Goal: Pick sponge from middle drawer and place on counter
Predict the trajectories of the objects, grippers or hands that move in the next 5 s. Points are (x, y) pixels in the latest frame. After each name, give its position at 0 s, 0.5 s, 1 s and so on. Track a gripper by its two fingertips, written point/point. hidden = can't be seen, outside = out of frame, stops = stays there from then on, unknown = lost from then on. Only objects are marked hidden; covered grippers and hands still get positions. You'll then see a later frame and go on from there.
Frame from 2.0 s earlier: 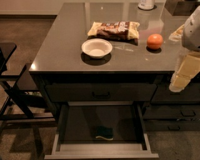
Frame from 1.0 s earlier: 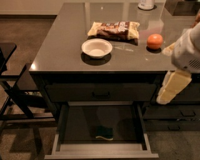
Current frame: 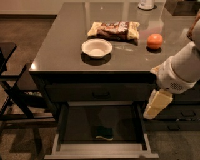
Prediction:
white gripper with yellow fingers: (147, 117)/(151, 71) (137, 128)/(142, 87) (132, 134)/(138, 95) (130, 136)/(136, 99) (128, 139)/(133, 104) (124, 145)/(128, 112) (120, 152)/(122, 119) (115, 153)/(118, 121) (112, 151)/(114, 122) (108, 149)/(110, 121) (105, 146)/(107, 119)

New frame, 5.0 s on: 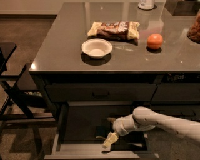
white gripper with yellow fingers: (105, 146)/(107, 119) (102, 145)/(105, 117) (101, 143)/(104, 116) (102, 144)/(105, 117) (102, 145)/(106, 118) (101, 142)/(104, 122) (101, 138)/(102, 126) (101, 138)/(103, 126) (101, 139)/(103, 127) (100, 137)/(102, 125) (100, 134)/(103, 122)

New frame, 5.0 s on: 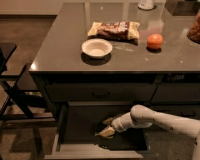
green and yellow sponge: (104, 131) (106, 128) (110, 126) (111, 124) (110, 123) (104, 123) (95, 121) (93, 119) (86, 112) (80, 107) (84, 102)
white gripper with yellow fingers: (100, 134)/(103, 122) (102, 131)/(105, 119) (105, 128)/(107, 117) (105, 127)/(108, 115) (104, 127)/(107, 114) (98, 127)/(100, 113) (89, 127)/(90, 111) (87, 125)/(88, 109) (79, 118)/(80, 102) (74, 113)/(74, 97) (78, 107)/(79, 91)

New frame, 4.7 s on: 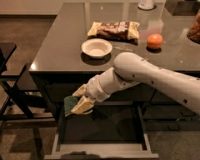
green and yellow sponge: (78, 106) (87, 100) (96, 94) (104, 89) (113, 80) (120, 73) (124, 65) (128, 58) (130, 58) (133, 57) (133, 57)
white gripper with yellow fingers: (72, 112)/(72, 95) (80, 105)/(82, 90) (89, 99)/(92, 84) (96, 92)/(101, 78) (105, 83)/(110, 69) (112, 75)/(118, 62) (116, 67)/(122, 55) (121, 60)/(127, 48) (123, 59)/(129, 48) (126, 58)/(131, 48) (127, 58)/(132, 48)

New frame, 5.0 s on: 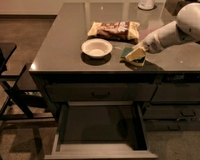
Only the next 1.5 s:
white gripper with yellow fingers: (127, 58)/(132, 48) (127, 58)/(133, 47) (126, 60)/(135, 45) (126, 63)/(137, 42)

